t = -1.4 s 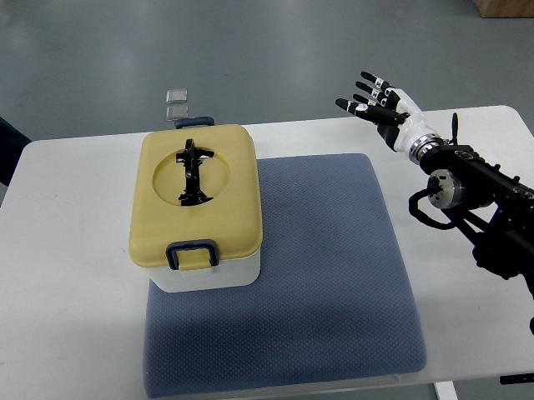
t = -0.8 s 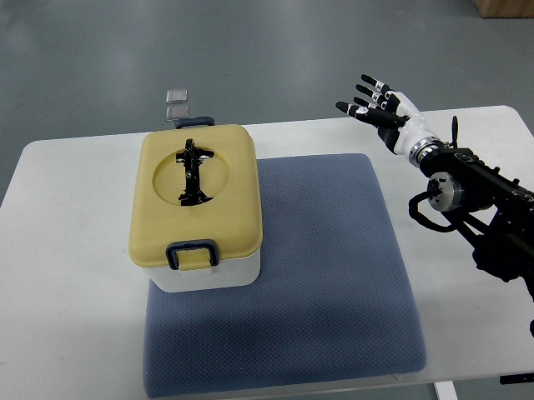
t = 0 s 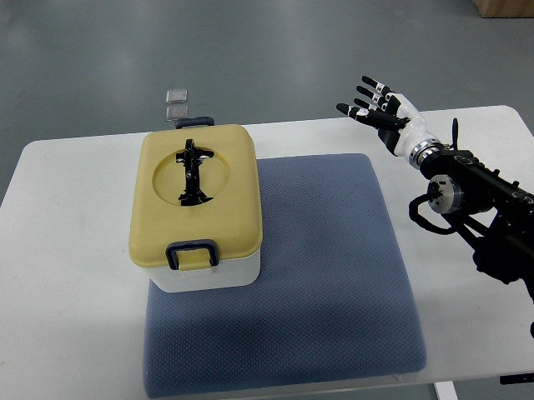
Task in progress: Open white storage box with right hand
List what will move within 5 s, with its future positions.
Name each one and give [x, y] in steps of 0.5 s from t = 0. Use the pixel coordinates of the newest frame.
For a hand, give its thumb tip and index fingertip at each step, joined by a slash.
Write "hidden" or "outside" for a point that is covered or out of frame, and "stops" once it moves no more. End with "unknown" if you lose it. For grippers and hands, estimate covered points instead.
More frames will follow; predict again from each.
yellow lid with black handle: [196, 194] [196, 194] [196, 194] [196, 194] [196, 194] [196, 194] [196, 194] [196, 194] [196, 194] [193, 188] [217, 136]
white and black robot hand: [338, 107]/[364, 78] [339, 103]/[364, 73] [332, 94]/[347, 46] [302, 93]/[300, 26] [245, 125]/[191, 57] [227, 147]/[167, 99] [220, 165]/[166, 142] [213, 182]/[164, 185] [203, 180]/[180, 185] [196, 168]/[174, 173] [230, 103]/[206, 106]

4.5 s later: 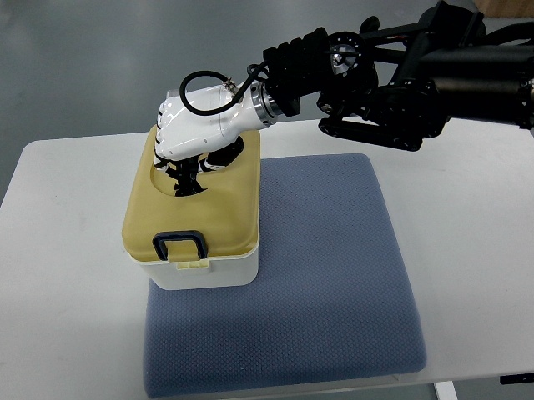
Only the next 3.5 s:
yellow lid with black handle: [193, 188] [217, 136] [311, 114] [339, 155] [325, 195] [334, 212] stops
white and black robot hand: [196, 168]/[174, 173] [230, 103]/[206, 106] [333, 83]/[311, 84] [364, 132]/[344, 129] [345, 178]/[325, 178] [350, 196]/[301, 169] [370, 173]/[330, 142] [343, 77]/[333, 16]

